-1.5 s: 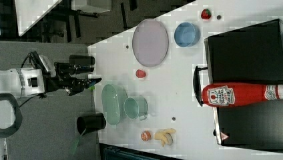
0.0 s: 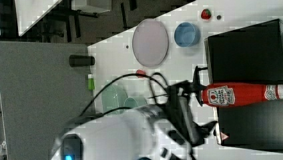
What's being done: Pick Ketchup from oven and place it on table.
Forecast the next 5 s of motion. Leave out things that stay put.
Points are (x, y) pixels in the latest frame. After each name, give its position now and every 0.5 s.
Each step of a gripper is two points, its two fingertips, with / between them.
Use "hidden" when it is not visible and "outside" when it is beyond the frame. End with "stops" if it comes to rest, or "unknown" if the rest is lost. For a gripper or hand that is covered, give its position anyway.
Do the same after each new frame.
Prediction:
red ketchup bottle: (243, 95) (244, 94) (208, 81) (156, 63) (117, 50) (144, 67) (166, 80) (172, 81) (178, 83) stops
black robot gripper: (207, 88)/(218, 122) (213, 84)/(218, 110) (184, 73)/(190, 94) (140, 59)/(151, 77) (108, 50)/(122, 65) (135, 67)/(146, 80) (152, 78)/(161, 90) (140, 72)/(150, 86) (128, 66)/(138, 82) (97, 71)/(108, 89) (86, 75)/(96, 95)

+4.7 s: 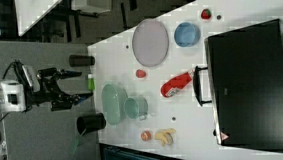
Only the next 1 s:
black robot gripper: (82, 73)/(93, 94) (89, 76)/(99, 97) (95, 79)/(104, 100)

